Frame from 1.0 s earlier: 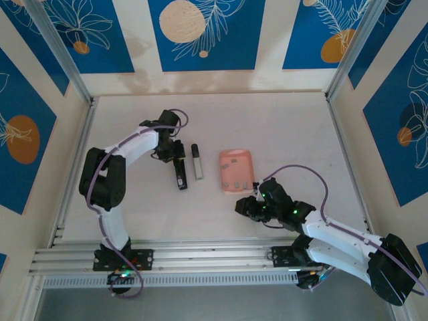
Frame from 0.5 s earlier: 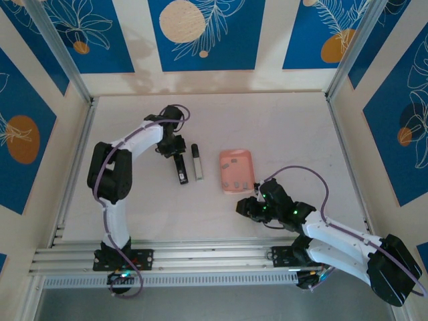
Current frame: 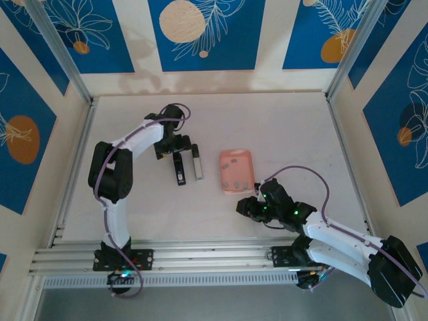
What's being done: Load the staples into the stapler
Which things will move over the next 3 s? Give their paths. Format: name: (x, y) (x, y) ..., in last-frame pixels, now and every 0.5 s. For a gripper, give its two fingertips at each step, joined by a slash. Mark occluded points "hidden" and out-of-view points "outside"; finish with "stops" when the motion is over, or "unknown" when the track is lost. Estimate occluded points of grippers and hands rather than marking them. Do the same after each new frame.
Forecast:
robot's left gripper: (167, 156)/(187, 151) (148, 143)/(172, 136) (122, 160)/(147, 155) (125, 163)/(149, 163) (123, 151)/(146, 151) stops
robot's right gripper: (236, 207)/(241, 210) (241, 197)/(248, 201) (265, 159)/(287, 164) (276, 157)/(299, 159) (269, 154)/(290, 150) (267, 150)/(287, 147) (268, 149)/(288, 147)

